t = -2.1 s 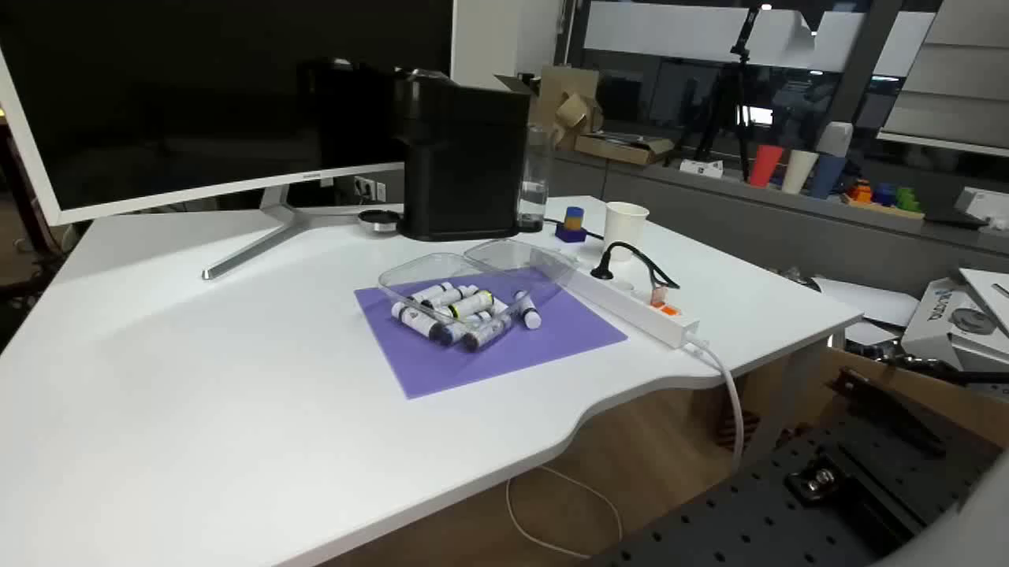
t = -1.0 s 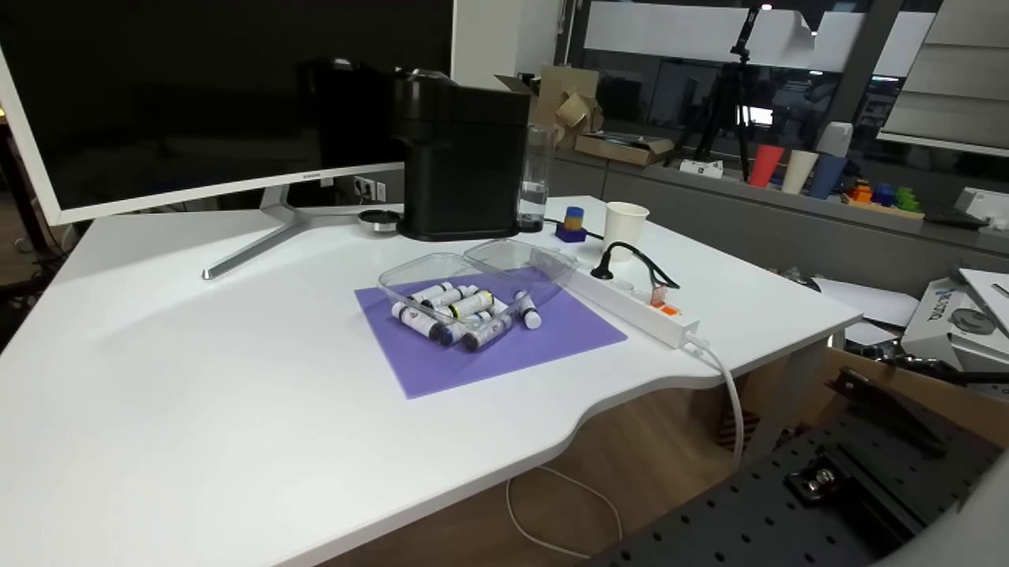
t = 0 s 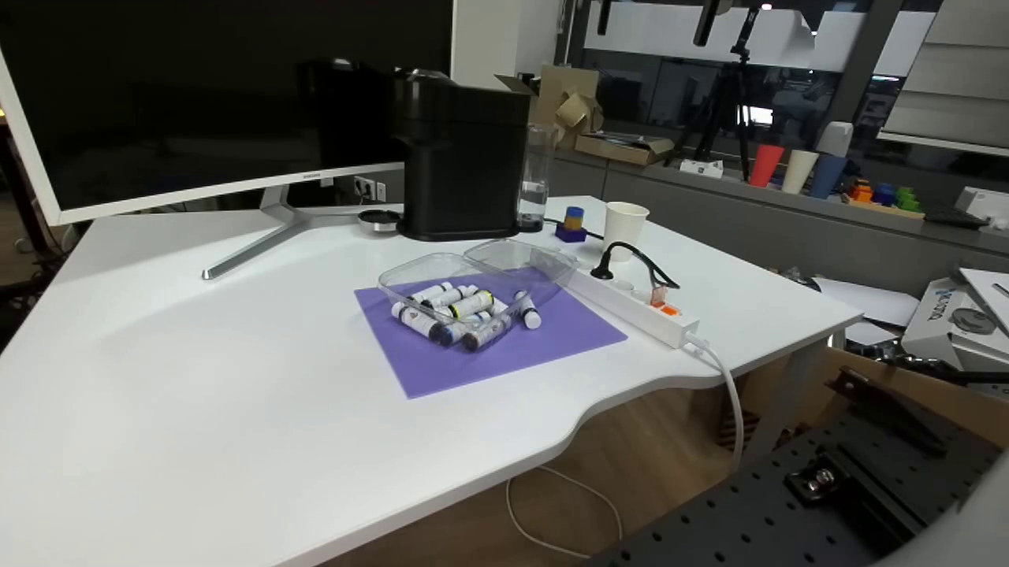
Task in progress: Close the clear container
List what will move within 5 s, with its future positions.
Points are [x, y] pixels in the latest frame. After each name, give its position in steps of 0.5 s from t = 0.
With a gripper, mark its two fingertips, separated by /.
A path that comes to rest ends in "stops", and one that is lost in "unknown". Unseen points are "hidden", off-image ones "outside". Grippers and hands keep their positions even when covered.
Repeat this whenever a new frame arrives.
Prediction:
gripper: [693, 42]/[605, 32] [699, 112]/[627, 91] [689, 108]/[621, 82] [679, 133]/[626, 97] [653, 186]/[606, 152] [628, 201]/[582, 170] [625, 208]/[581, 176] [600, 235]/[561, 204] [585, 265]/[548, 236] [575, 279]/[537, 252] [568, 276]/[528, 250]

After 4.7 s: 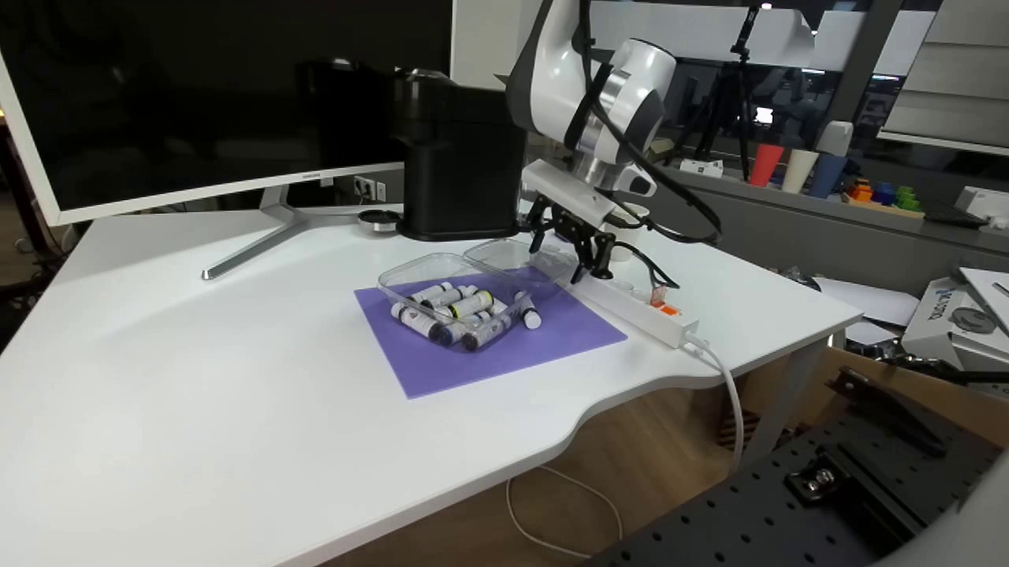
clear plastic hinged container: [476, 293] [472, 293] [467, 292] [461, 281] [459, 275] [457, 271] [456, 266] [454, 265] [451, 266] [451, 273] [451, 287]
gripper: [574, 280]/[536, 253] [564, 273]/[523, 247] [553, 263]/[511, 237] [536, 250]/[492, 225] [532, 250]/[487, 231] [531, 227]/[486, 213] [522, 214]/[477, 203] [507, 203]/[462, 196] [491, 205]/[447, 202] [477, 214]/[435, 214] [487, 216]/[436, 214]

